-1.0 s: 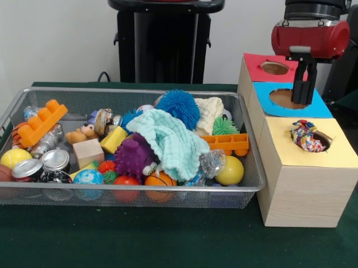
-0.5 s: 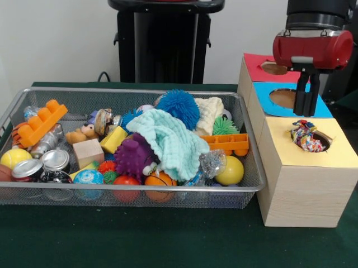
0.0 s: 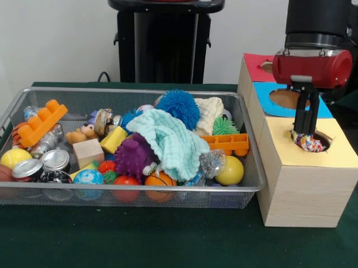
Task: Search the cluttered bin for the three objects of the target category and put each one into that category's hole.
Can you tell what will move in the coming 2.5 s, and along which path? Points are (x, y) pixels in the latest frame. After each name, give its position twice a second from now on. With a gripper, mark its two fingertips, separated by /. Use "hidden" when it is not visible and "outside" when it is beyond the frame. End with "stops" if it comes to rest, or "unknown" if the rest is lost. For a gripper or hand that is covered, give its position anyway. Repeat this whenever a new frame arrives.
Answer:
gripper: (298, 132)/(298, 132) (306, 150)/(306, 150) (317, 149)/(317, 149) (323, 142)/(323, 142) (324, 130)/(324, 130) (274, 118)/(274, 118)

